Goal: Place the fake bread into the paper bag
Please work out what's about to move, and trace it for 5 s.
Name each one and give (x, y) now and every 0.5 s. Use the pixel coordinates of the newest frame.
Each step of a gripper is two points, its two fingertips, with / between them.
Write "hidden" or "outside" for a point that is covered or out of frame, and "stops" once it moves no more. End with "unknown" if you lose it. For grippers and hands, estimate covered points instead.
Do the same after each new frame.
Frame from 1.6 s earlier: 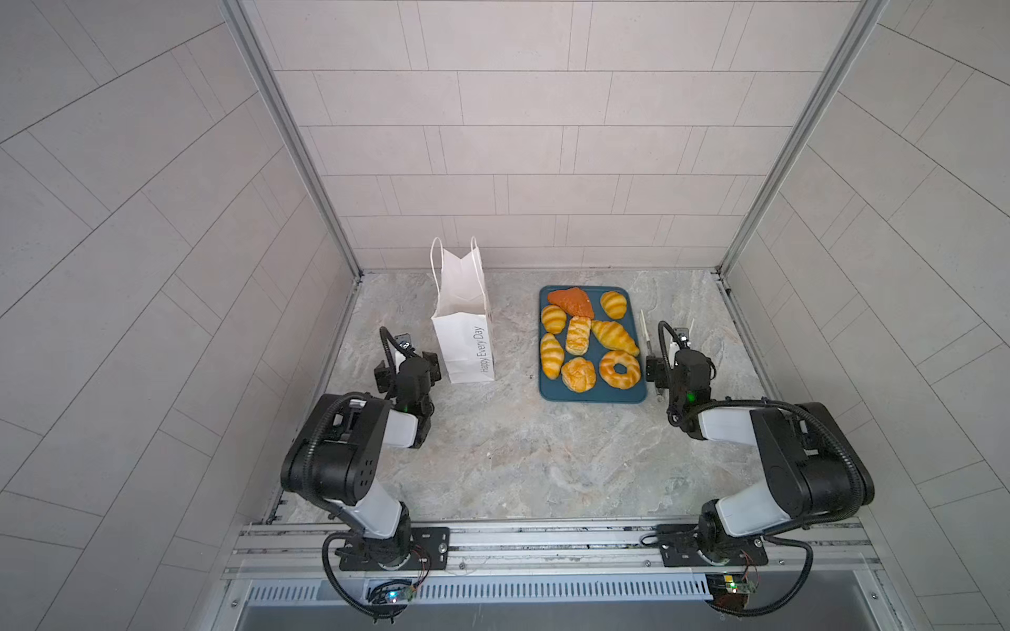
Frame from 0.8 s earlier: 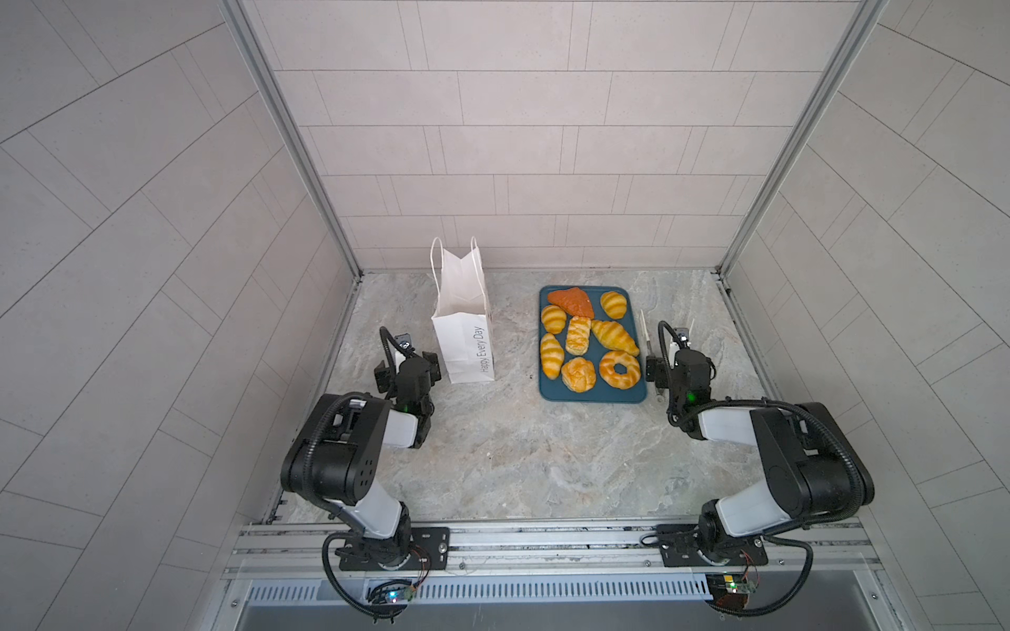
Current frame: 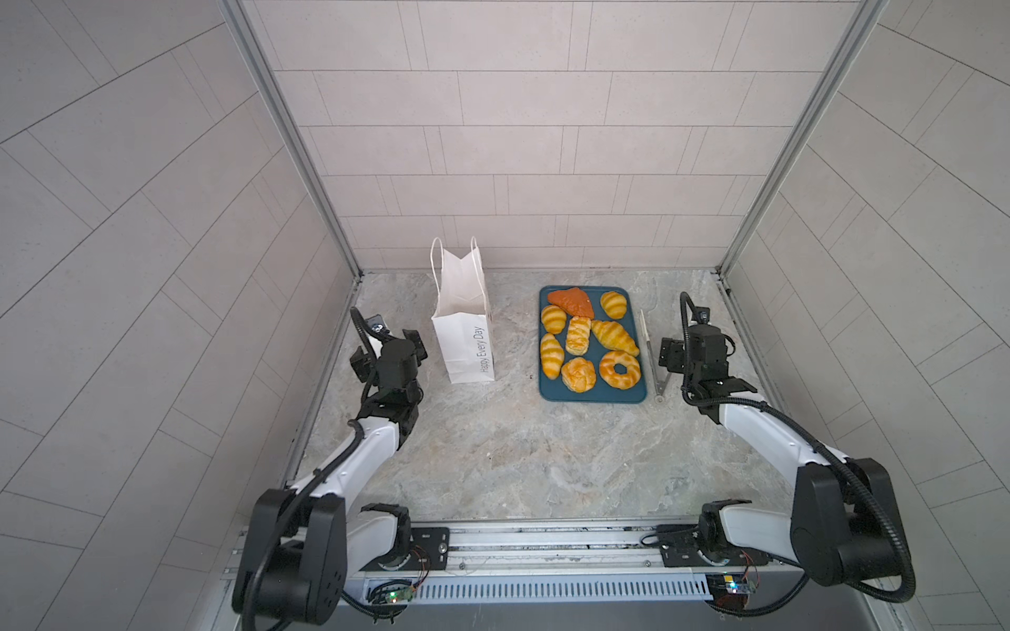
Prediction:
white paper bag: (464, 317) (464, 317) (464, 317) (464, 317) (464, 317) (467, 316) (481, 311) stops
left gripper: (371, 355)/(399, 345) (386, 330)/(419, 323) (401, 307)/(437, 304) (415, 299)/(447, 300) (426, 296)/(451, 298) (439, 291)/(448, 293) (454, 286)/(462, 287) (456, 286)/(466, 287) (439, 291)/(464, 292) (434, 300)/(467, 300) (433, 306)/(466, 306)

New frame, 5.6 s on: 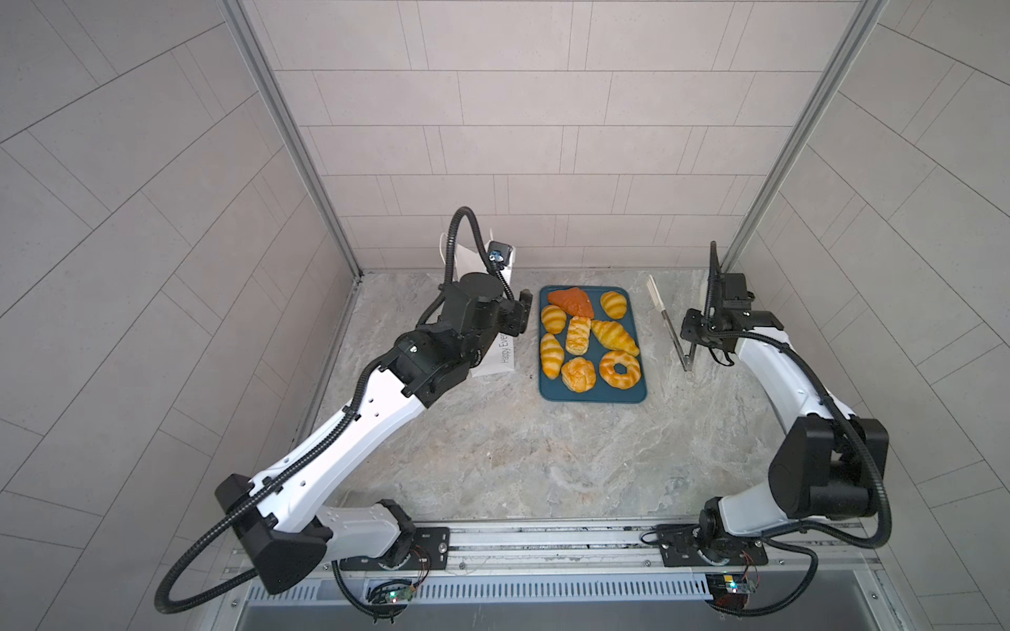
metal tongs with white slotted tips: (679, 320) (644, 279) (630, 257) (626, 251) (621, 249) (614, 250) (611, 248) (609, 248) (608, 244) (601, 240) (597, 238)
left gripper: (499, 308)/(529, 311) (595, 293)/(603, 281) (617, 279)/(623, 267) (622, 265)/(627, 254) (623, 258)/(628, 247) (619, 259)/(624, 250) (617, 253)/(621, 246) (615, 247)/(618, 241) (614, 244)/(618, 237) (605, 239)/(609, 232) (600, 236)/(603, 229)
right gripper: (680, 334)/(694, 334) (645, 293)/(656, 295) (634, 274)/(639, 268) (629, 269)/(633, 262) (624, 265)/(628, 259) (617, 264)/(620, 256) stops

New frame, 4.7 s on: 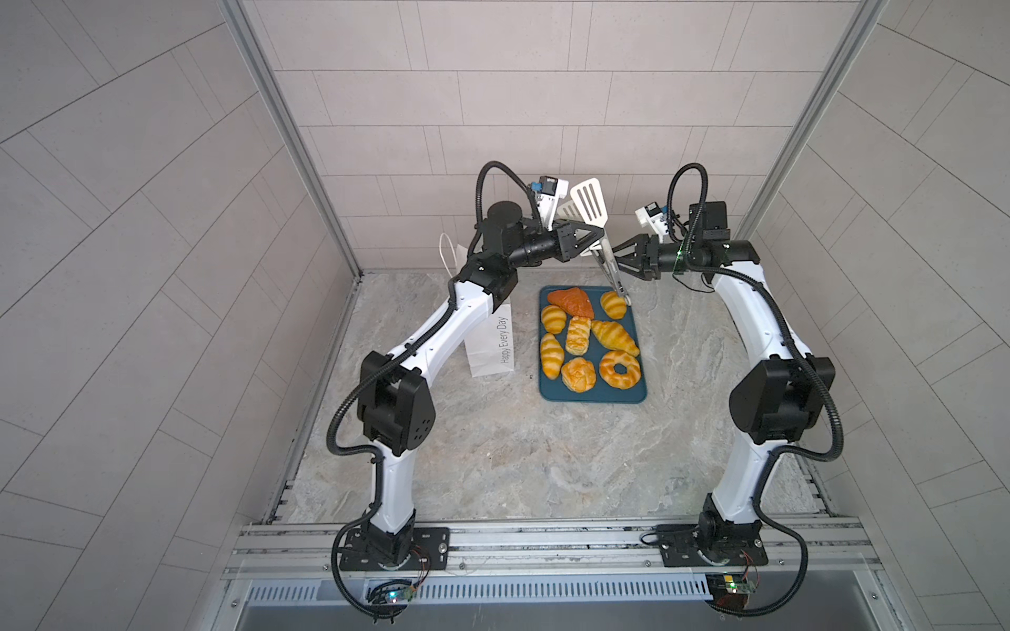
metal tongs with white slotted tips: (598, 238) (597, 238) (604, 238) (609, 233) (616, 233) (621, 235) (626, 241) (631, 255) (636, 280) (629, 305) (624, 336)
left gripper: (601, 237)/(604, 230) (600, 235)/(603, 229) (608, 240)/(611, 233) (610, 233)/(615, 227) (616, 233)/(621, 227) (616, 234)/(621, 226) (611, 235)/(615, 227) (598, 235)/(603, 228) (580, 239)/(585, 232) (544, 259)/(554, 251) (496, 285)/(511, 278)
right gripper: (614, 260)/(612, 248) (627, 262)/(622, 249) (614, 259)/(608, 249) (609, 258)/(603, 249) (609, 256)/(604, 248) (611, 253)/(608, 244) (615, 257)/(612, 249) (621, 270)/(618, 263) (626, 295)/(627, 288) (622, 318)/(629, 310) (619, 347)/(629, 339)

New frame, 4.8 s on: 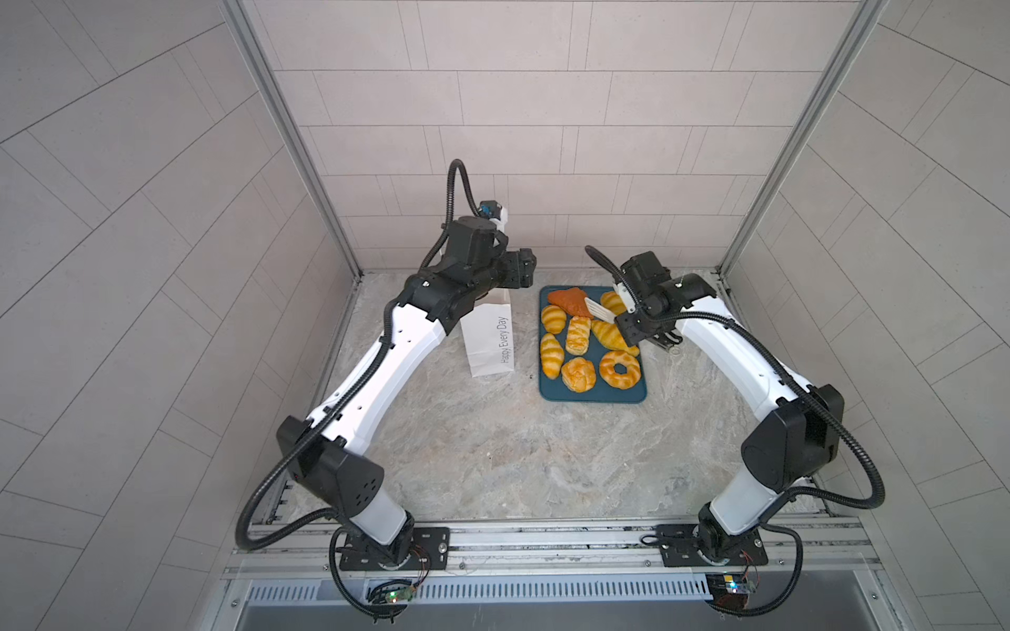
metal tongs with white slotted tips: (625, 320) (622, 360) (614, 381) (603, 391) (597, 394) (595, 394) (594, 393) (594, 391) (598, 389) (604, 385) (600, 372)
round golden bun: (579, 374) (579, 374) (579, 374) (579, 374) (579, 374) (579, 374) (578, 373) (577, 372) (578, 368) (582, 360) (574, 343)
left gripper: (522, 271)/(535, 262) (456, 306)/(474, 301) (427, 330)/(448, 327) (424, 345)/(446, 342) (423, 350)/(445, 347) (422, 351)/(444, 348) (419, 356)/(442, 353) (417, 360)/(440, 357) (417, 361)/(441, 358) (420, 361)/(443, 358) (425, 359)/(447, 356)
right gripper: (620, 331)/(630, 323) (618, 372)/(629, 362) (611, 394)/(623, 383) (602, 405)/(614, 392) (596, 410)/(611, 398) (594, 411)/(612, 398) (592, 409)/(610, 396) (592, 406)/(607, 395) (599, 403)/(610, 394) (607, 398)/(616, 390) (602, 387)/(612, 379)

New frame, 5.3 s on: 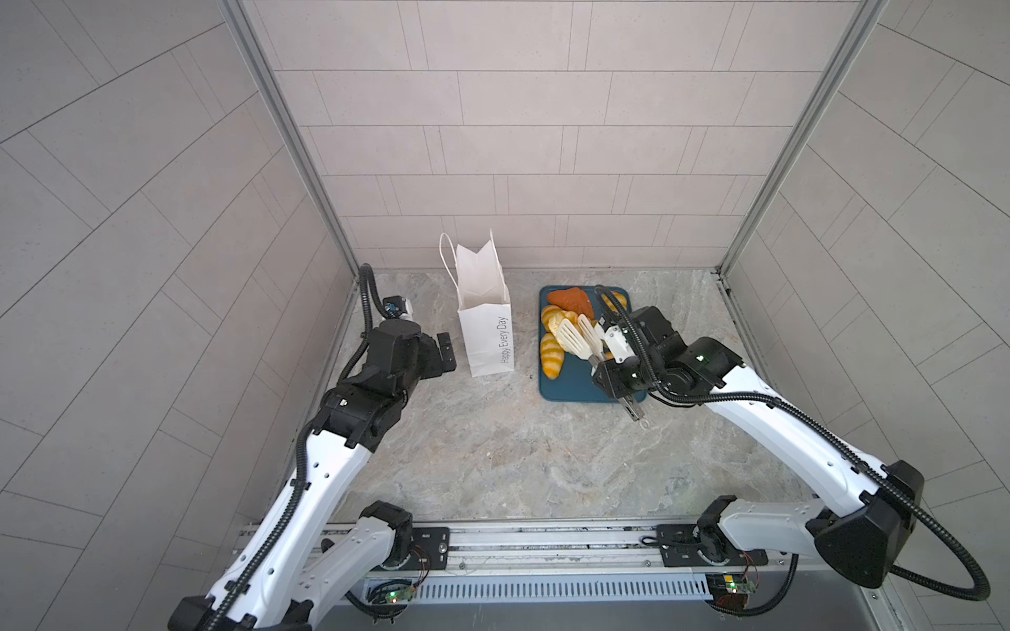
metal tongs with white slotted tips: (597, 361) (568, 344) (537, 320) (522, 309) (514, 301) (515, 301) (528, 305) (588, 326) (619, 366) (625, 383) (625, 386)
round golden bun: (567, 328) (527, 312) (492, 289) (481, 279) (478, 277) (480, 293) hidden hidden hidden hidden hidden
right gripper: (597, 379)/(608, 371) (563, 361)/(574, 353) (530, 336)/(541, 328) (514, 325)/(525, 317) (505, 317)/(518, 307) (504, 319)/(521, 304) (519, 322)/(536, 309) (581, 342)/(597, 329) (614, 380)/(630, 368) (619, 396)/(634, 383) (619, 398)/(634, 385)

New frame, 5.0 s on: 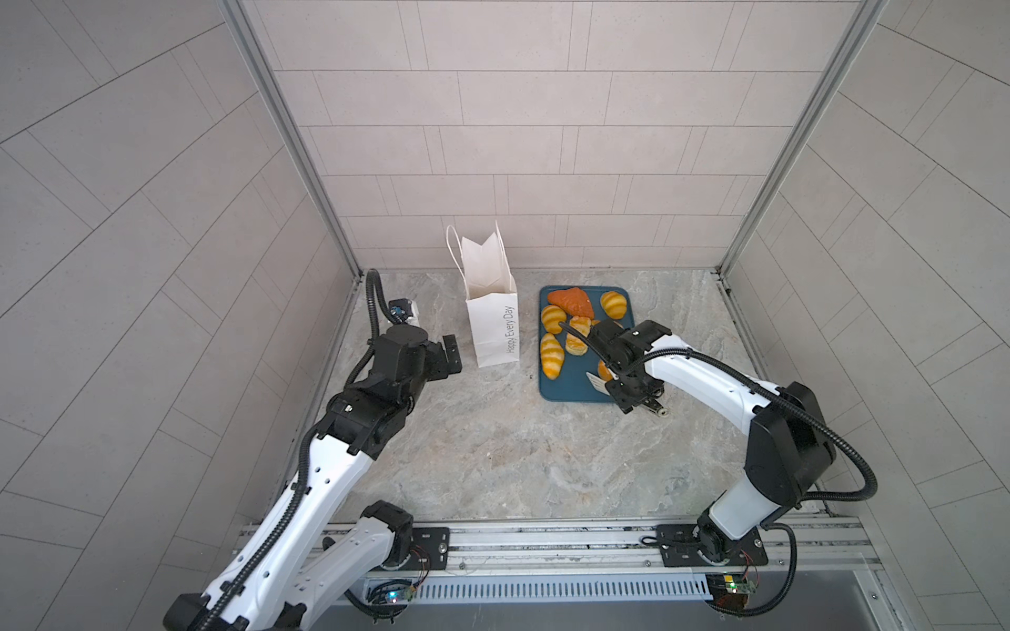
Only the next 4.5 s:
metal tongs with white slotted tips: (625, 386) (623, 384) (623, 382) (625, 383) (625, 385) (623, 375) (619, 360) (597, 341) (544, 314) (516, 293)
ring-shaped bread: (619, 369) (618, 369) (617, 369) (613, 368) (610, 368) (606, 358) (600, 342) (560, 314) (499, 287) (475, 270)
right gripper: (619, 398)/(634, 385) (617, 395)/(633, 383) (617, 393)/(633, 380) (620, 393)/(632, 383) (621, 392)/(631, 385) (619, 381)/(629, 375) (614, 366)/(623, 360) (587, 352)/(597, 345) (533, 330)/(543, 322) (506, 309)/(516, 301)

